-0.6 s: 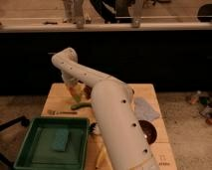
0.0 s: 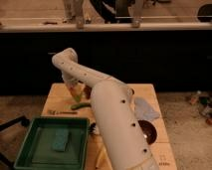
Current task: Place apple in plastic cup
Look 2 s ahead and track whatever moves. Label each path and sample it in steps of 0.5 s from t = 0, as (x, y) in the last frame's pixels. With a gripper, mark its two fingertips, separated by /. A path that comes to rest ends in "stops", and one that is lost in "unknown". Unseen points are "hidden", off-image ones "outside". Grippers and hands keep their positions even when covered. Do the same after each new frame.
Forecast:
robot's right gripper: (74, 93)/(73, 92) (75, 93)/(73, 92) (77, 94)/(70, 91) (82, 96)/(66, 89) (82, 96)/(66, 89)

